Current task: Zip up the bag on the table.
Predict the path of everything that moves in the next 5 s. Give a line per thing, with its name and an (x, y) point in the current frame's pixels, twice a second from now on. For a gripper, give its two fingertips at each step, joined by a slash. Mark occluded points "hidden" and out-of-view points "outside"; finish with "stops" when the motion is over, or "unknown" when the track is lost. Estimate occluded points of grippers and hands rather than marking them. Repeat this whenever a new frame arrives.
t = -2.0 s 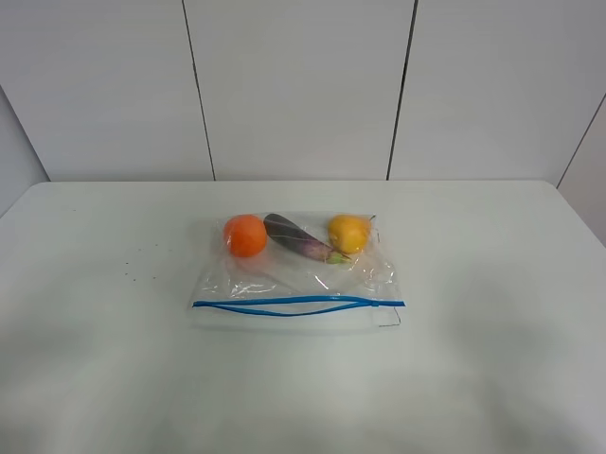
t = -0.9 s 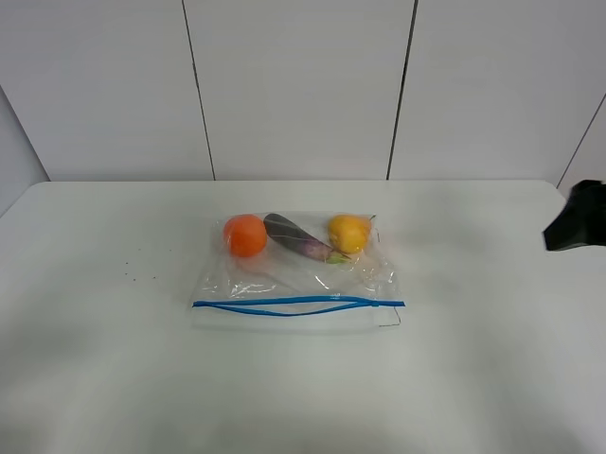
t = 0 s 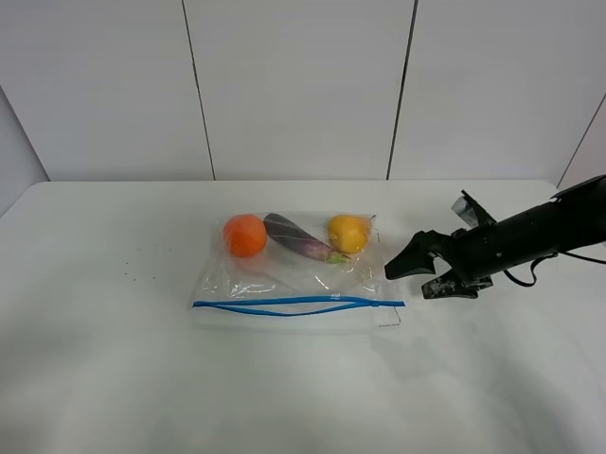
clear zip bag with blue zipper and produce: (297, 264) (297, 264) (297, 264) (297, 265) (297, 265) (296, 266) (293, 251) (289, 243) (282, 235) (277, 230) (276, 229)
right gripper: (386, 276)/(423, 295) (372, 278)/(401, 299) (373, 288)/(386, 299) (375, 291)/(384, 299) (378, 294)/(383, 299) (377, 293)/(380, 298) (367, 271)/(370, 278) (363, 263)/(365, 270) (352, 250)/(354, 256) (345, 241)/(346, 248) (345, 239)/(346, 246)

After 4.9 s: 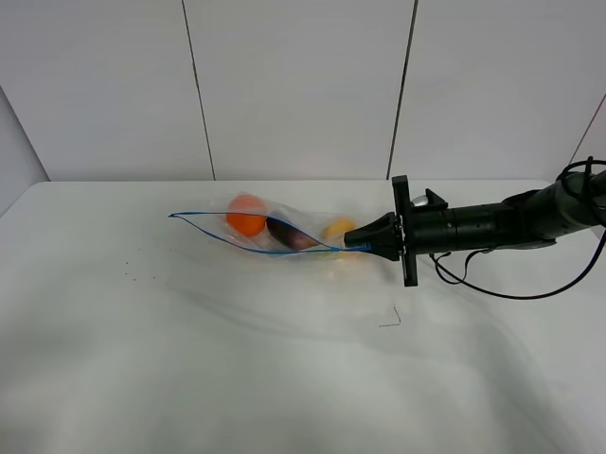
left gripper: outside outside outside (4, 36)/(6, 110) (79, 35)/(98, 103) (172, 73)/(198, 134) (237, 136)/(254, 194) (303, 198)/(310, 254) (337, 223)/(344, 276) (344, 218)/(351, 266) (344, 232)/(348, 265)

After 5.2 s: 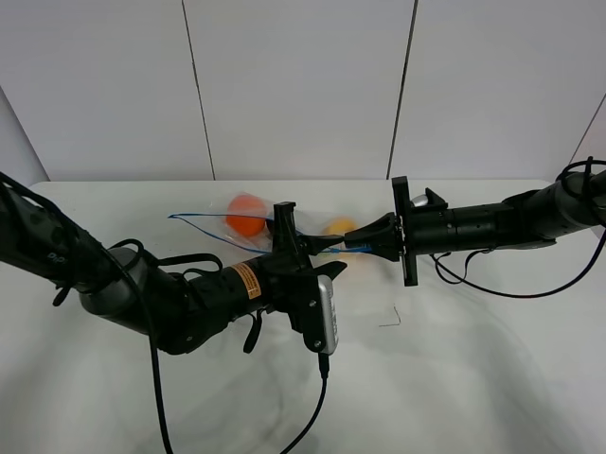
left gripper: (344, 238)/(347, 265) (345, 246)/(347, 257) (345, 247)/(346, 253) (307, 245)/(309, 252) (247, 242)/(249, 249) (203, 234)/(212, 255) (175, 227)/(194, 269) (148, 221)/(176, 284) (139, 225)/(165, 282) (145, 238)/(161, 267) (151, 233)/(155, 260)

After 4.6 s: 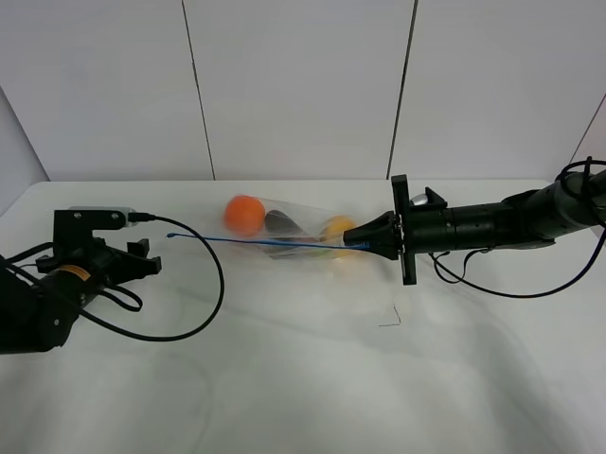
clear zip bag with blue zipper and produce: (276, 230) (276, 230) (276, 230) (276, 230) (276, 232) (276, 233) (276, 233) (276, 233) (276, 233) (277, 239) (279, 255)
left gripper: (147, 241)/(160, 264) (152, 231)/(154, 259) (139, 228)/(146, 252) (76, 249)/(125, 248) (25, 288)/(83, 284) (0, 368)/(34, 363) (0, 430)/(0, 424) outside outside outside outside
right gripper: (344, 238)/(345, 245) (344, 238)/(345, 245) (344, 238)/(345, 245) (344, 239)/(345, 246) (344, 242)/(345, 249) (344, 243)/(345, 250) (344, 243)/(345, 250) (344, 243)/(345, 250) (344, 243)/(345, 250) (341, 236)/(348, 260) (354, 228)/(381, 266)

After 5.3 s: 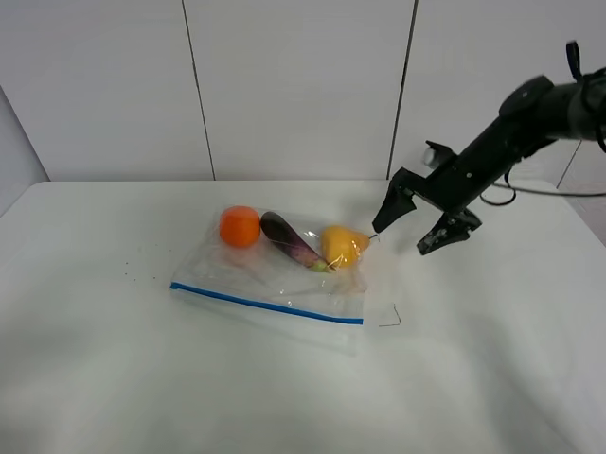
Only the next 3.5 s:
right gripper: (376, 231)/(420, 253) (420, 206)/(475, 209) (462, 222)/(524, 220) (515, 283)/(584, 284) outside outside outside outside

